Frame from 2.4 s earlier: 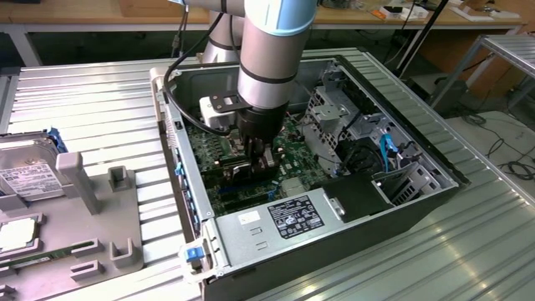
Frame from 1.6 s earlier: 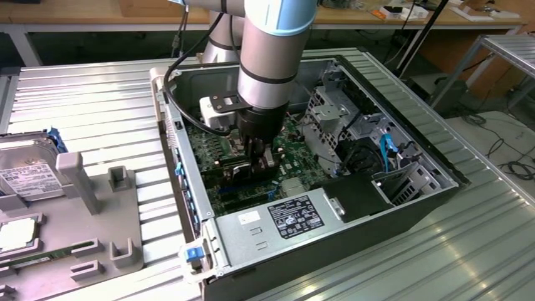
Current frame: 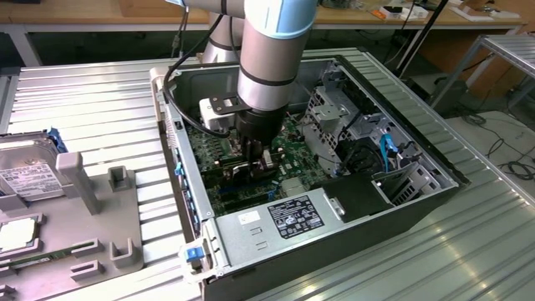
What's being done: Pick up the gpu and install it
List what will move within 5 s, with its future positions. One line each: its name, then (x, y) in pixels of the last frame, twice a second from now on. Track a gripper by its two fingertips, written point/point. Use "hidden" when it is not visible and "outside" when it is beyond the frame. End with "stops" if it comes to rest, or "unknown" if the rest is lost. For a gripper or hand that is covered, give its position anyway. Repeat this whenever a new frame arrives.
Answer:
grey plastic pressing tool: (262, 161) (264, 156) (266, 150) (267, 144) (267, 144) (267, 143) (267, 142) stops
gripper: (246, 165)/(251, 178) (246, 162)/(253, 177) (248, 151)/(255, 167) (248, 149)/(255, 165) (248, 149)/(255, 165) (248, 149)/(255, 165) (248, 148)/(256, 164) (248, 148)/(256, 164) (250, 152)/(254, 161) (252, 155)/(252, 157) (251, 156)/(252, 156)

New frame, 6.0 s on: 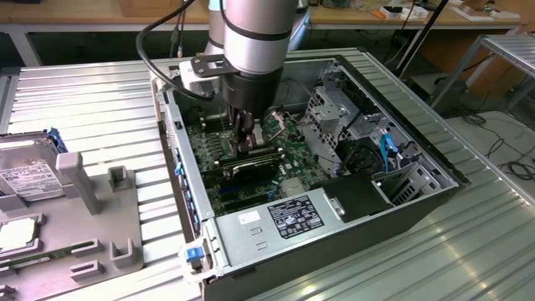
grey plastic pressing tool: (252, 136) (241, 137) (230, 138) (219, 139) (212, 140) (210, 141) (210, 142) stops
gripper: (240, 153)/(240, 153) (230, 155)/(230, 155) (222, 155)/(222, 155) (212, 155)/(212, 156) (204, 155)/(204, 155) (201, 155)/(201, 156) (201, 157)/(201, 157) (199, 161)/(200, 161) stops

